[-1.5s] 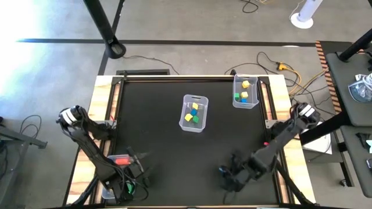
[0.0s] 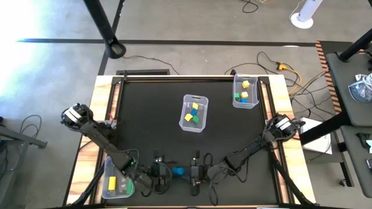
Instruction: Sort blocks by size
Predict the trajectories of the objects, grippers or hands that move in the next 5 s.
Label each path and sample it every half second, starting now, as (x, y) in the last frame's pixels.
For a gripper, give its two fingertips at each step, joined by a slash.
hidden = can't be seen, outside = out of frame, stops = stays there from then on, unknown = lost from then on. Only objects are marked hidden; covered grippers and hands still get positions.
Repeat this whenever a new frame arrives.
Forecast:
blue cylinder block: (180, 171) (178, 170) (151, 169) hidden hidden hidden hidden hidden (120, 168) stops
left gripper: (177, 162)/(176, 177) (177, 165)/(177, 173) (151, 165)/(149, 172) (121, 167)/(119, 174) (121, 165)/(121, 171) (122, 163)/(122, 172) (131, 148)/(133, 157) (141, 132)/(144, 141) (149, 117)/(153, 126) (147, 111)/(148, 120) (145, 112)/(144, 120)
right gripper: (181, 175)/(181, 167) (180, 174)/(181, 165) (183, 184)/(185, 164) (186, 182)/(188, 164) (187, 179)/(189, 164) (188, 182)/(191, 165) (190, 179)/(193, 163) (191, 177)/(195, 160) (194, 168)/(200, 152) (205, 142)/(213, 126) (222, 128)/(227, 114)

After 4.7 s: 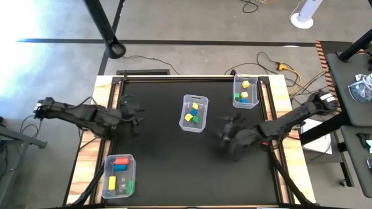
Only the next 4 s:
left gripper: (145, 110)/(144, 118) (144, 114)/(144, 121) (146, 118)/(146, 125) (147, 120)/(146, 127) (147, 120)/(147, 127) (148, 119)/(148, 126) (149, 119)/(149, 126) stops
right gripper: (212, 133)/(219, 117) (228, 125)/(233, 113) (233, 131)/(234, 118) (235, 127)/(236, 113) (235, 120)/(237, 106) stops

